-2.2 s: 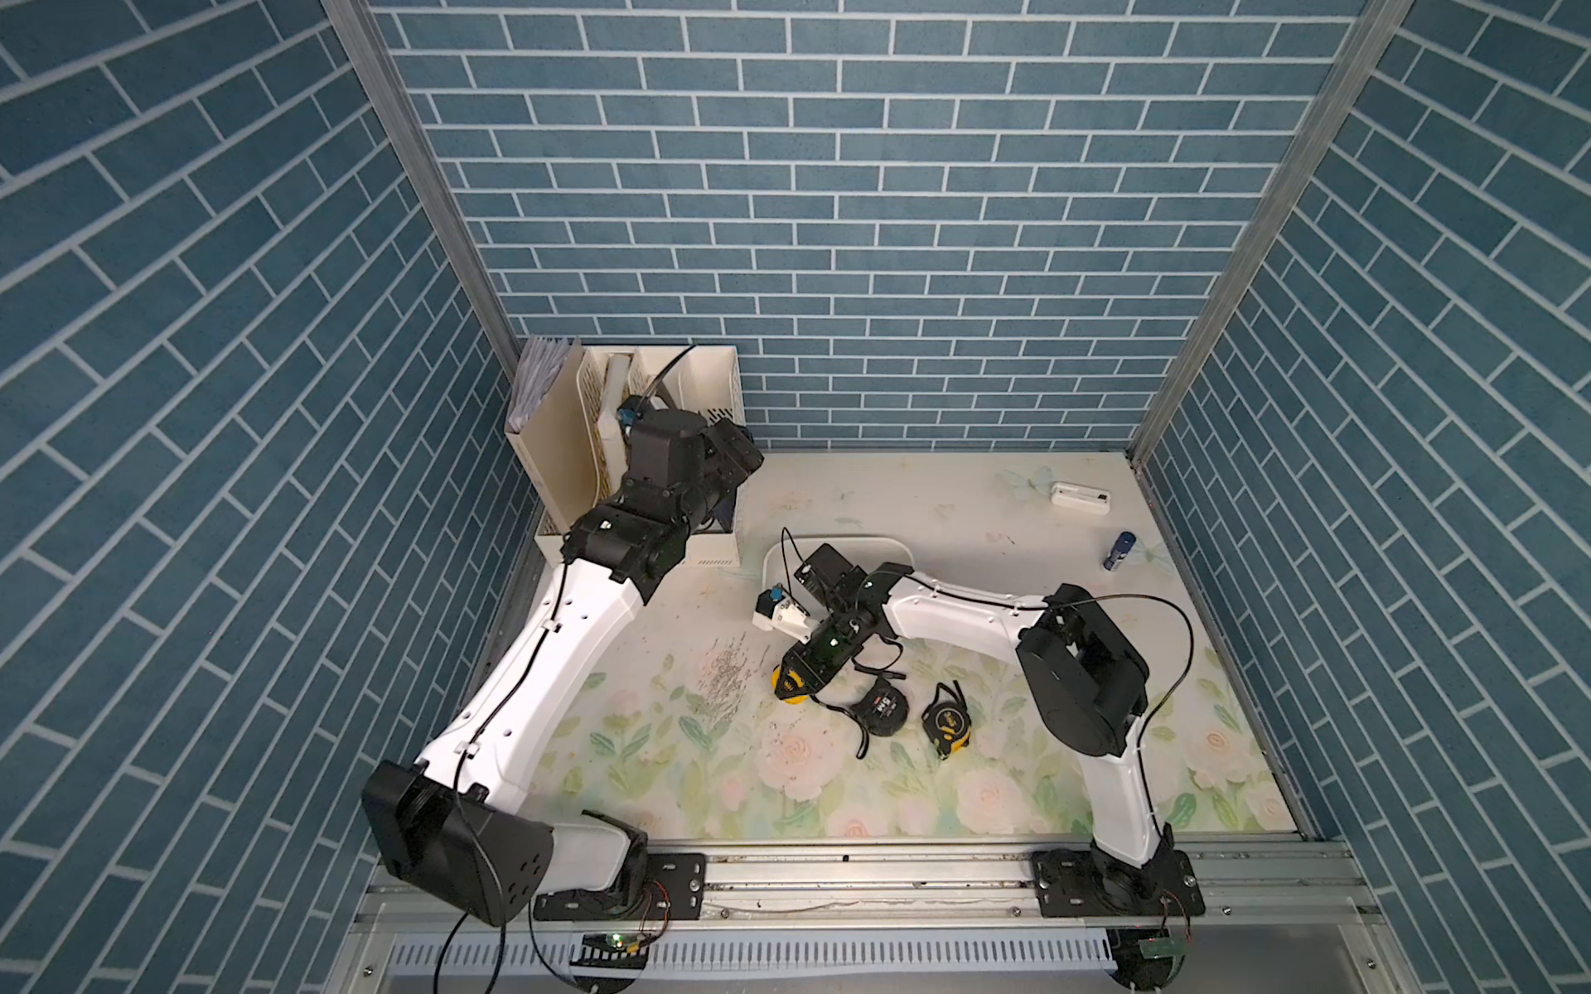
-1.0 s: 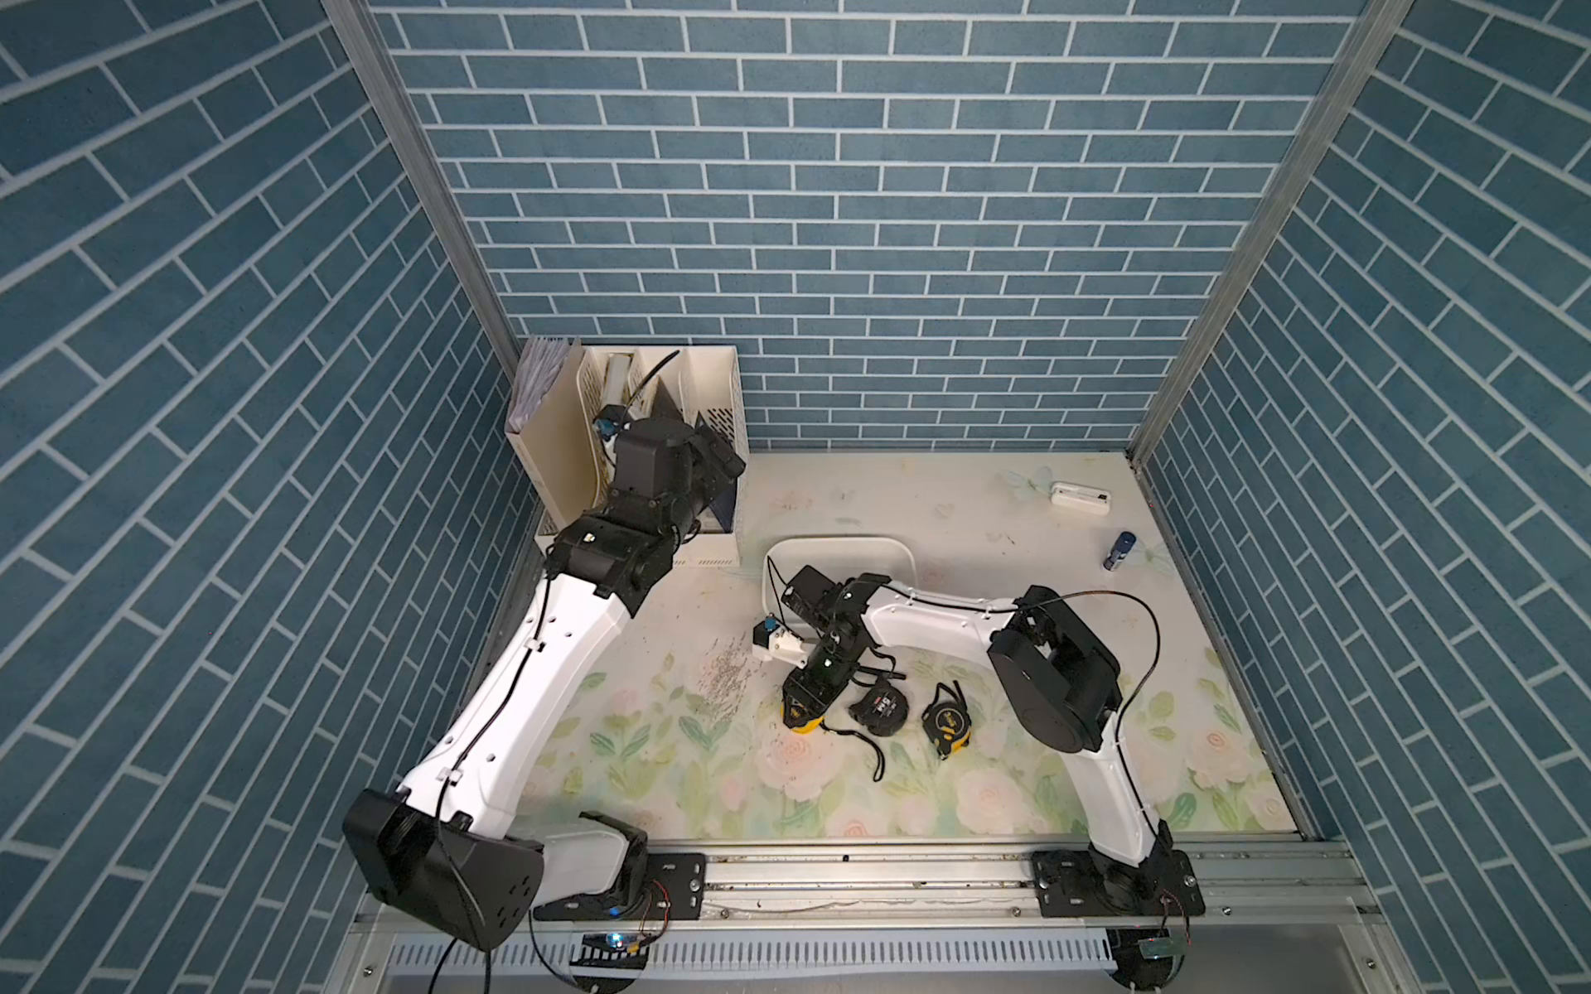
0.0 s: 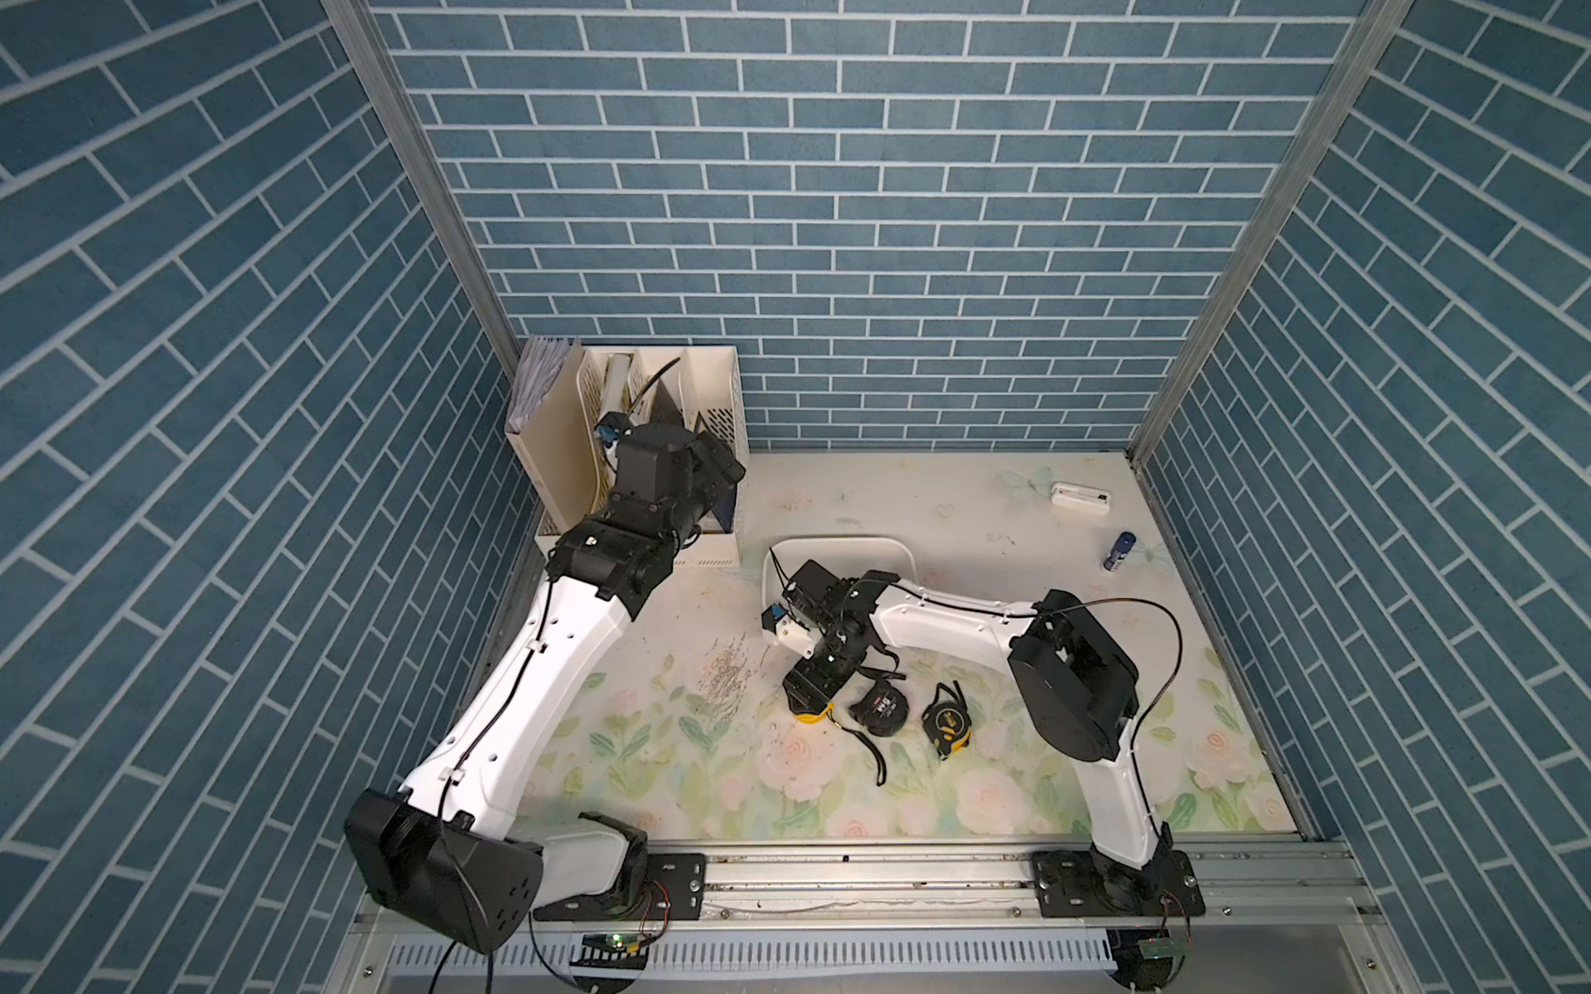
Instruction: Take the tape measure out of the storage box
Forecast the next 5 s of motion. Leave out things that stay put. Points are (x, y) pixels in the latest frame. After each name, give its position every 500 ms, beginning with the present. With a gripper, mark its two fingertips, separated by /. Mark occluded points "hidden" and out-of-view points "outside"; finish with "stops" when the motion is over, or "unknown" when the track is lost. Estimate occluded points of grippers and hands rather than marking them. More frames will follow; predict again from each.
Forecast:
robot's left gripper: (682, 487)/(726, 446) (682, 488)/(727, 446) (767, 546)/(821, 519) (814, 550)/(872, 540) (833, 575)/(892, 580) (842, 594)/(899, 603) (846, 601)/(902, 611) (842, 607)/(898, 619) (845, 605)/(897, 617) stops
robot's right gripper: (793, 711)/(821, 678) (811, 687)/(845, 646) (908, 568)/(960, 552) (948, 546)/(1003, 543) (963, 541)/(1017, 541) (963, 552)/(1016, 552) (960, 555)/(1013, 556) stops

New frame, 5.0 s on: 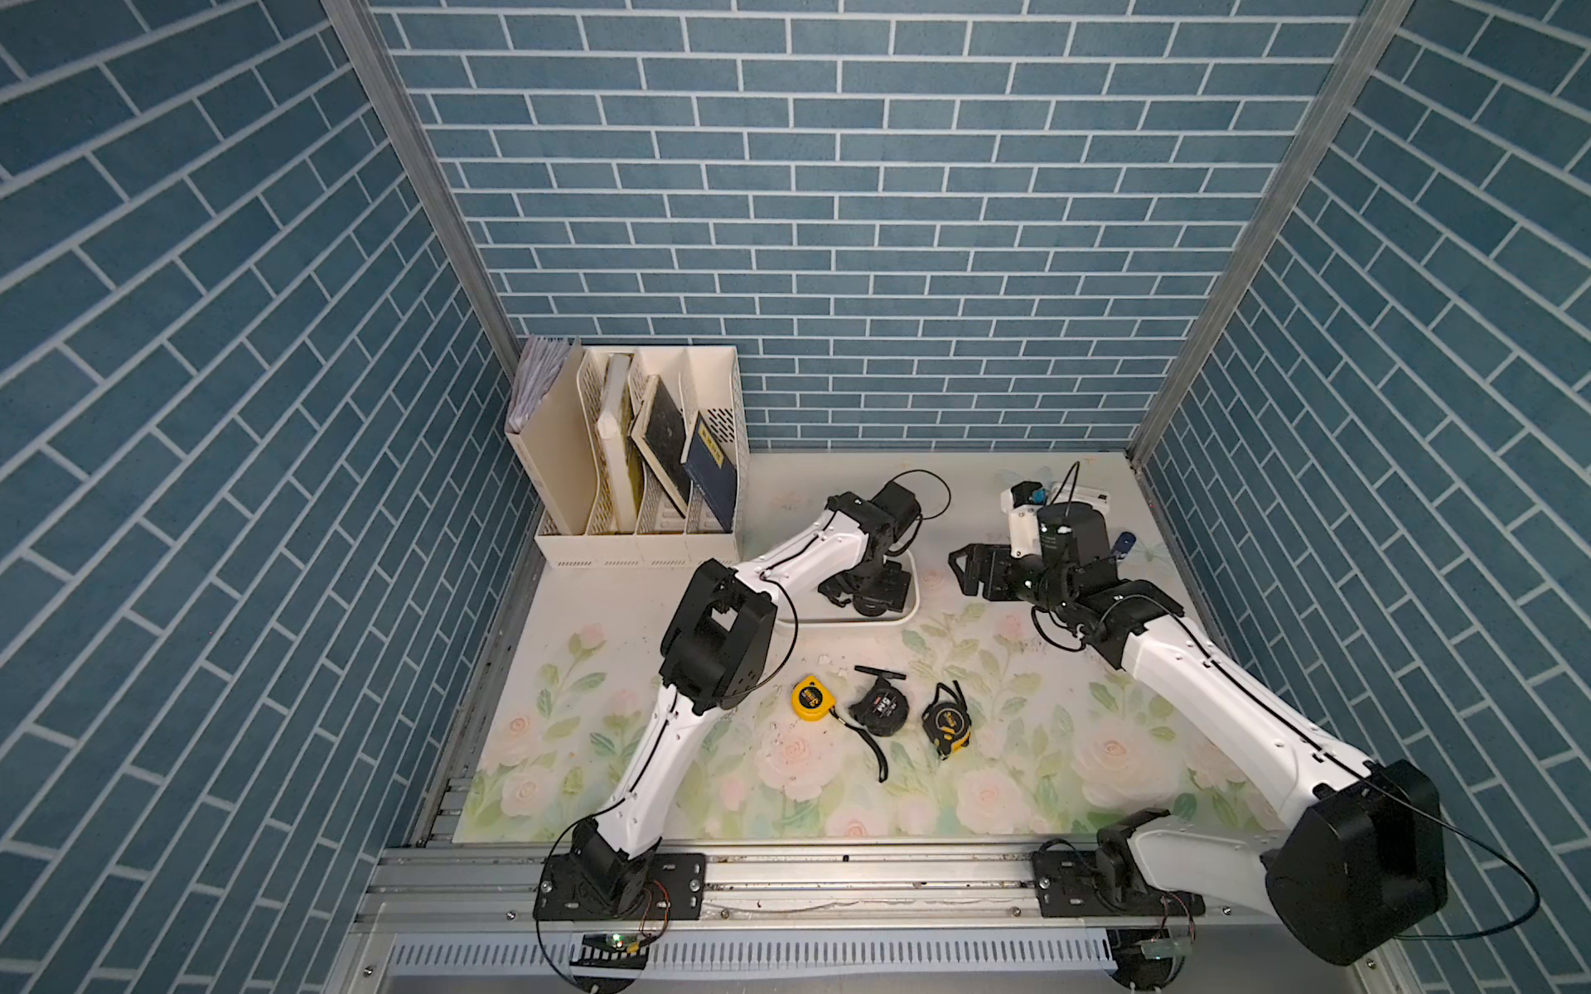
black tape measure with yellow label: (873, 604) (870, 601) (869, 600) (865, 570) (860, 499) (895, 479) (905, 475) (910, 481) stops
robot's left gripper: (841, 594)/(892, 607) (849, 586)/(899, 598) (851, 593)/(893, 601) (844, 588)/(883, 595) (844, 502)/(885, 495) (891, 485)/(923, 463) (894, 484)/(922, 457) (900, 494)/(928, 465) stops
robot's right gripper: (951, 557)/(1001, 558) (949, 559)/(998, 560) (948, 558)/(996, 560) (948, 558)/(996, 560) (946, 560)/(989, 562) (902, 547)/(938, 538) (899, 524)/(938, 512) (895, 515)/(933, 503) (890, 505)/(925, 494) (887, 493)/(920, 482) (885, 479)/(902, 473)

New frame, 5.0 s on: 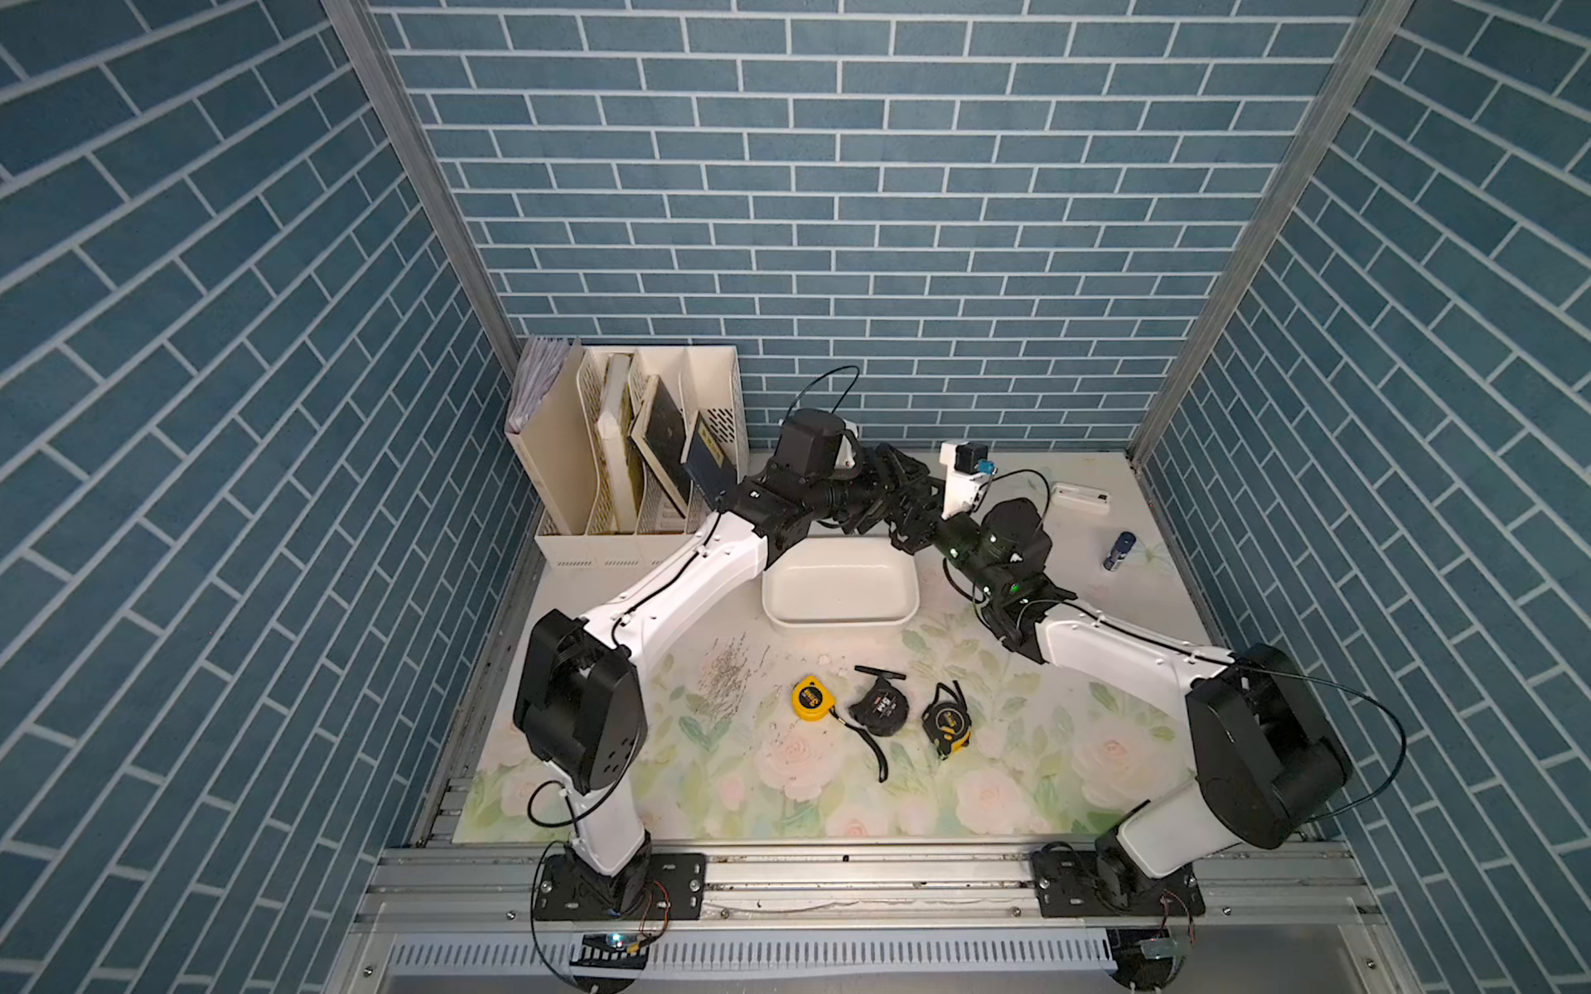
black tape measure with yellow label: (907, 490) (912, 495) (964, 562) (946, 629) (916, 652) stops
robot's left gripper: (901, 501)/(928, 471) (898, 503)/(929, 470) (852, 492)/(891, 455) (826, 474)/(871, 441) (814, 477)/(860, 444) stops
robot's right gripper: (885, 479)/(902, 473) (895, 485)/(914, 480) (946, 545)/(970, 541) (972, 629)/(997, 625) (947, 656)/(971, 649) (930, 671)/(952, 664) (927, 673)/(951, 665) (918, 676)/(955, 662) (912, 669)/(950, 655) (915, 664)/(936, 656) (917, 666)/(937, 659)

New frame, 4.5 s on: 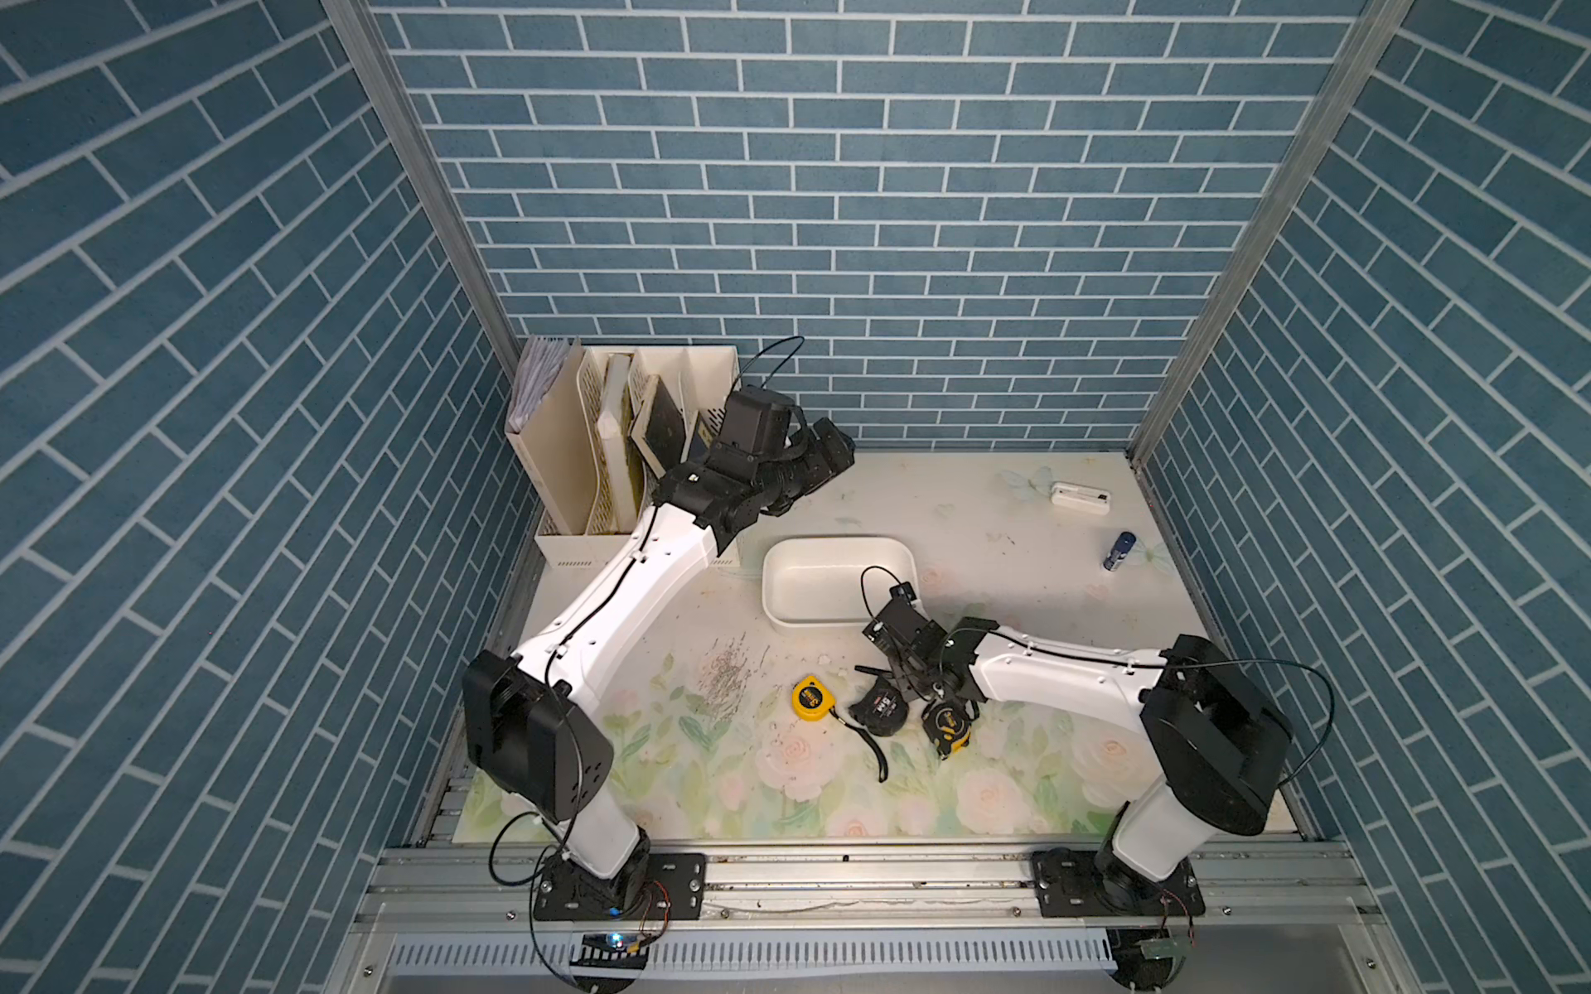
robot's left gripper: (805, 477)/(852, 444) (805, 478)/(851, 444) (805, 479)/(851, 445) (805, 479)/(851, 445) (803, 479)/(850, 445) (803, 479)/(850, 445) (803, 479)/(850, 445) (801, 467)/(852, 432) (700, 470)/(768, 453) (594, 544)/(660, 524) (583, 565)/(647, 546)
robot's right gripper: (915, 664)/(936, 656) (917, 666)/(937, 659) (922, 674)/(943, 665) (921, 675)/(943, 665) (919, 683)/(945, 672) (916, 693)/(949, 676) (909, 693)/(946, 672) (895, 640)/(943, 620) (1027, 513)/(1103, 522) (1079, 572)/(1149, 585) (1052, 584)/(1117, 590)

